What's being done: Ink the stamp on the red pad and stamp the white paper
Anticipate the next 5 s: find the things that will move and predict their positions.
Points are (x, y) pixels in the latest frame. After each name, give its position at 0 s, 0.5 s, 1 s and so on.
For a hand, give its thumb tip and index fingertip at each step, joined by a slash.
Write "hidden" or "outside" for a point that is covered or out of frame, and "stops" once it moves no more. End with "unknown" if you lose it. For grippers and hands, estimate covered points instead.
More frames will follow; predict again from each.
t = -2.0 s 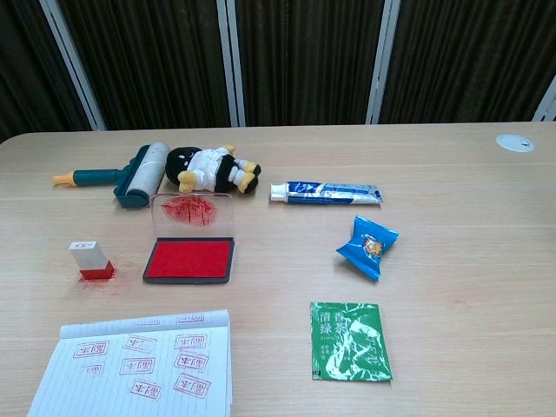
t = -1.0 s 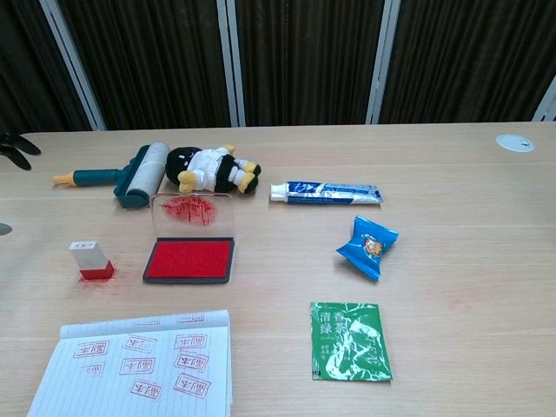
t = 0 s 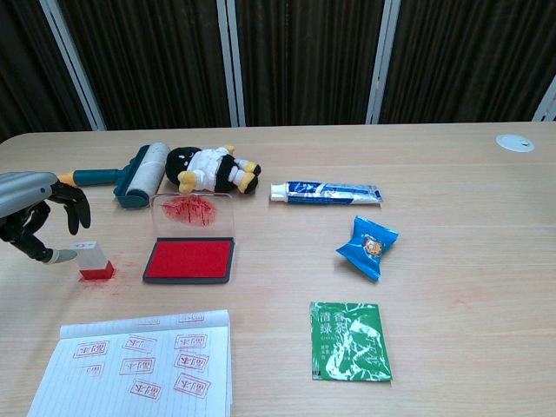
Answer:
white stamp with red base: (91, 261) (91, 261) (91, 261) (93, 260) (94, 260) (102, 235) (149, 232) (169, 240) (178, 247) stops
left robot hand: (76, 254)/(74, 233) (80, 256)/(77, 237) (84, 256)/(79, 240) (90, 255)/(83, 243) (93, 255)/(83, 244) (101, 228)/(89, 218) (148, 225)/(142, 214) (168, 232)/(161, 222) (178, 240)/(171, 229) (182, 248)/(175, 235) (182, 253)/(176, 237)

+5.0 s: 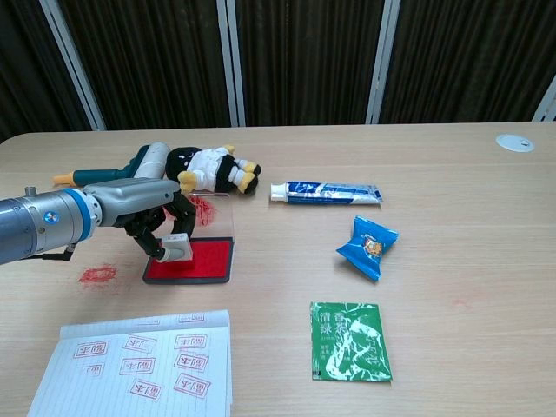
white stamp with red base: (178, 251) (172, 235) (133, 281) (98, 349) (96, 372) (95, 378) (95, 381) (95, 381) (89, 354) (113, 357) (162, 384)
left robot hand: (182, 253)/(176, 237) (176, 236)/(171, 220) (134, 282)/(132, 263) (97, 353)/(96, 332) (94, 378)/(93, 356) (94, 385)/(93, 362) (96, 390)/(94, 366) (96, 391)/(94, 367) (91, 364)/(88, 341) (114, 367)/(111, 342) (164, 395)/(160, 368)

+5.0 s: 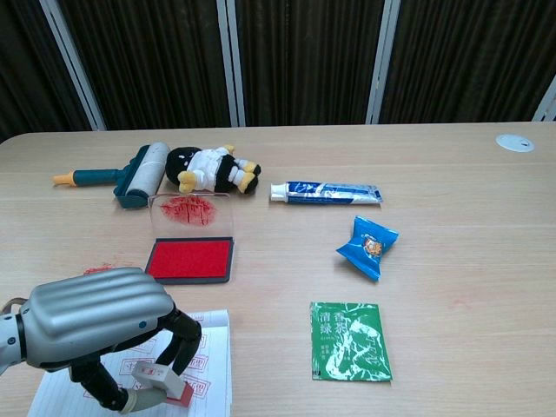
white stamp with red base: (162, 384) (175, 402) (179, 412) (181, 414) (179, 414) (169, 359) (126, 293) (84, 261) (81, 262) stops
left robot hand: (164, 395)/(160, 368) (177, 414)/(171, 386) (180, 415)/(173, 397) (181, 415)/(174, 400) (179, 415)/(173, 400) (173, 369)/(166, 344) (131, 301)/(127, 278) (90, 266)/(85, 245) (86, 266)/(81, 246) (85, 272)/(82, 252) (83, 269)/(85, 249)

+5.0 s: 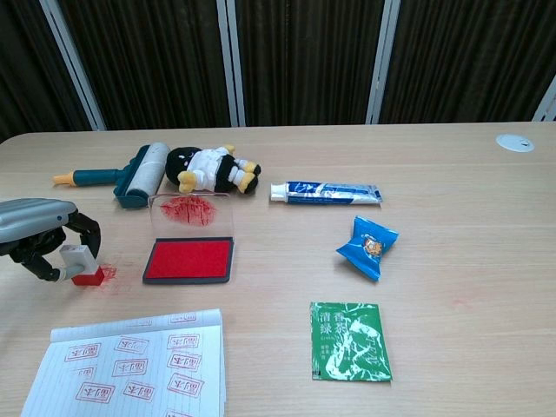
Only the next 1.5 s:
left robot hand: (83, 269)/(85, 249) (80, 267)/(86, 248) (67, 274)/(80, 242) (43, 250)/(68, 202)

